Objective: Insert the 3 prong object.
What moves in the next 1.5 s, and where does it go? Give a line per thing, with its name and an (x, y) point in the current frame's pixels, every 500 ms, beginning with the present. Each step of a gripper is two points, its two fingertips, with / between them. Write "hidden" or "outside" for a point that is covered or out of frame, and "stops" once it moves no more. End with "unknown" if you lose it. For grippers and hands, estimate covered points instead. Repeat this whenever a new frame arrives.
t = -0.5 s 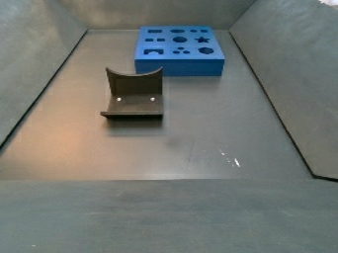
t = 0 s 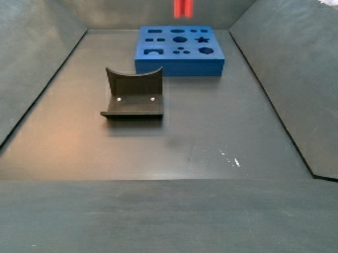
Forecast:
red three-prong peg: (183, 3) (179, 17) (182, 25) (186, 31)
robot gripper: outside (165, 15)/(191, 15) (170, 21)/(195, 22) (174, 27)/(199, 29)

